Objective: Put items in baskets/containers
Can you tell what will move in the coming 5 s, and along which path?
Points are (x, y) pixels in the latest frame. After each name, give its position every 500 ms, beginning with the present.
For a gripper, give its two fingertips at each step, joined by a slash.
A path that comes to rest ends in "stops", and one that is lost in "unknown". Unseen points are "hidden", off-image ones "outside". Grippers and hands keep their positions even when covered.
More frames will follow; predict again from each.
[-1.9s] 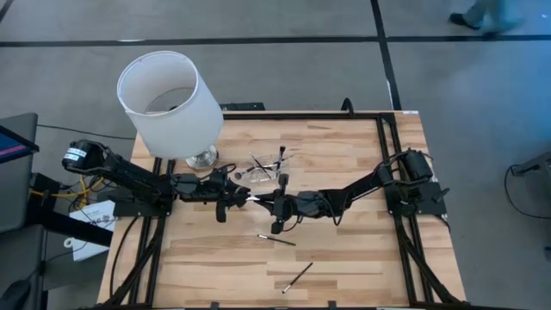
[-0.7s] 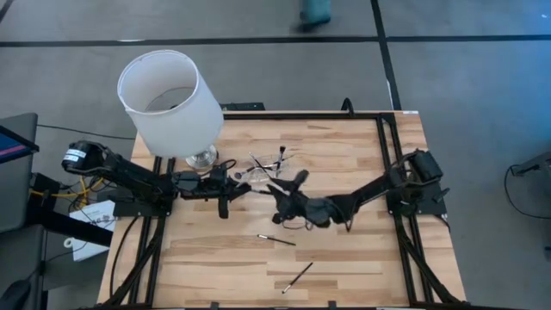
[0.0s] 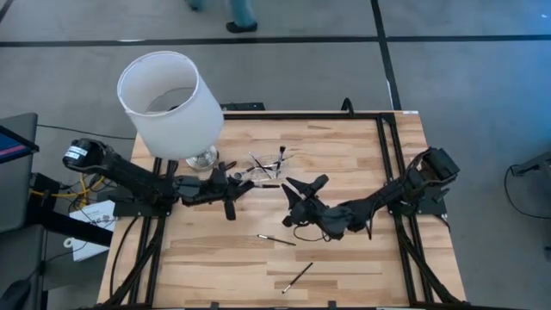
large makeup brush: (254, 186) (249, 180) (248, 174) stops
robot's left gripper: (254, 184)/(254, 185) (249, 181)/(250, 182) (244, 177)/(244, 177) (241, 176)/(241, 176) (244, 177)/(244, 178) (239, 177)/(239, 177) (241, 175)/(242, 177) (239, 168)/(242, 173) (238, 171)/(241, 177) (242, 178)/(244, 184) (242, 178)/(244, 184)
robot's right gripper: (283, 183)/(286, 178) (282, 180)/(286, 175) (280, 183)/(284, 178) (274, 186)/(277, 180) (275, 185)/(278, 179) (275, 185)/(278, 179) (272, 189)/(275, 183) (269, 214)/(271, 205) (265, 240)/(266, 231) stops

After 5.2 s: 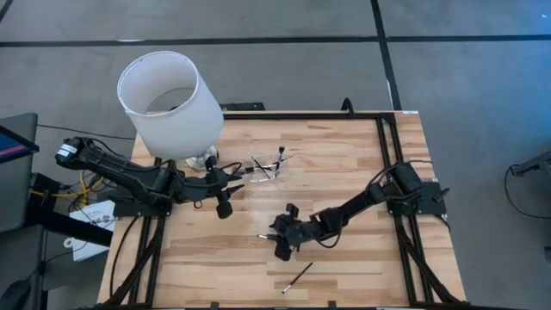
thin black makeup brush: (276, 239) (276, 239) (276, 238) (273, 231) (268, 221) (266, 218) (264, 219) (263, 219) (263, 219) (263, 218) (265, 211)
robot's left gripper: (242, 178)/(244, 184) (242, 178)/(244, 184) (242, 178)/(244, 185) (248, 213)/(248, 220) (251, 212)/(251, 220) (256, 212)/(256, 220) (254, 215)/(254, 223) (254, 215)/(253, 221) (254, 217)/(254, 220) (254, 218)/(254, 218) (253, 212)/(253, 212)
robot's right gripper: (267, 235)/(269, 228) (266, 242)/(267, 235) (264, 232)/(264, 231) (257, 216)/(257, 215) (257, 218)/(257, 218) (254, 216)/(254, 215) (254, 218)/(254, 217) (252, 220)/(252, 219) (252, 219)/(252, 218) (252, 216)/(253, 213) (260, 204)/(262, 194)

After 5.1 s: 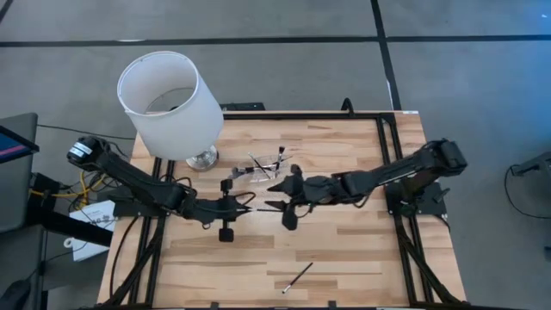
thin black makeup brush: (265, 210) (268, 195) (262, 180) (260, 173) stops
robot's left gripper: (252, 210)/(252, 210) (250, 193)/(250, 193) (245, 171)/(245, 171) (244, 168)/(243, 168) (238, 161)/(238, 161) (241, 168)/(241, 168) (247, 166)/(245, 167) (253, 175)/(254, 178) (258, 227)/(257, 232) (258, 233)/(256, 242) (258, 233)/(256, 242)
robot's right gripper: (264, 202)/(266, 191) (273, 215)/(274, 203) (272, 216)/(274, 205) (272, 216)/(274, 205) (272, 216)/(273, 205) (272, 216)/(273, 205) (272, 216)/(273, 205) (278, 231)/(277, 219) (286, 273)/(283, 261) (285, 283)/(282, 273) (293, 290)/(288, 280)

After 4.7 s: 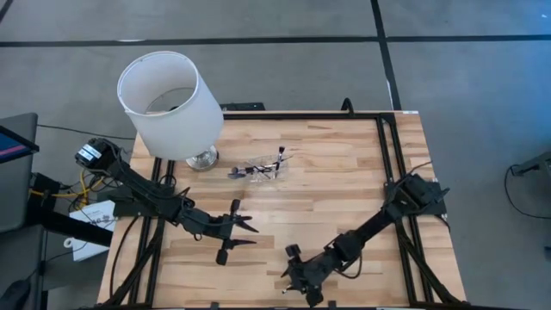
thin black makeup brush: (297, 278) (296, 278) (293, 273) (279, 234) (274, 223) (273, 223) (273, 223) (273, 222) (270, 217) stops
robot's left gripper: (258, 233)/(256, 242) (259, 231)/(257, 240) (262, 224)/(260, 233) (256, 237)/(253, 245) (260, 223)/(260, 230) (262, 220)/(262, 226) (261, 224)/(261, 224) (261, 224)/(261, 224) (257, 218)/(257, 219) stops
robot's right gripper: (285, 289)/(281, 278) (293, 287)/(288, 277) (284, 274)/(283, 273) (271, 228)/(271, 228) (265, 224)/(265, 224) (262, 223)/(262, 223) (262, 221)/(262, 221) (262, 223)/(262, 219) (271, 225)/(273, 213) (270, 222)/(270, 213) (265, 218)/(265, 210)

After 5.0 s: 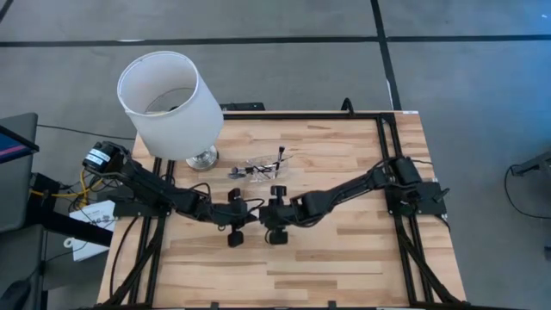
thin black makeup brush: (268, 218) (268, 217) (268, 215) (274, 207) (284, 178) (277, 157) (272, 159) (274, 163) stops
robot's left gripper: (256, 218)/(256, 219) (257, 218)/(257, 218) (258, 217)/(258, 218) (258, 216)/(258, 221) (258, 214)/(258, 221) (258, 215)/(259, 221) (259, 213)/(259, 219) (253, 209)/(253, 215) (224, 188)/(224, 195) (209, 182)/(209, 188) (214, 191)/(213, 197)
robot's right gripper: (265, 218)/(265, 210) (264, 223)/(264, 215) (264, 217)/(264, 216) (277, 210)/(278, 209) (288, 167)/(289, 166) (275, 153)/(275, 153) (269, 158)/(269, 157) (269, 159)/(272, 155) (272, 165)/(277, 155) (327, 169)/(329, 164) (341, 183)/(341, 180)

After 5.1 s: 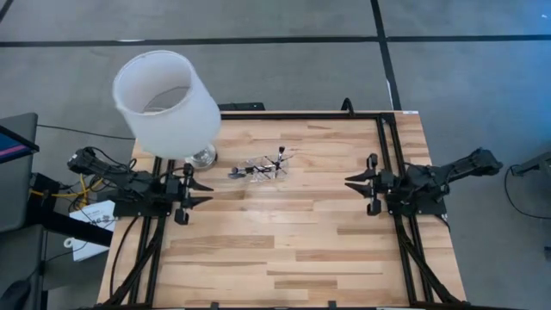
robot's left gripper: (214, 191)/(213, 197) (213, 195)/(212, 202) (213, 207)/(211, 213) stops

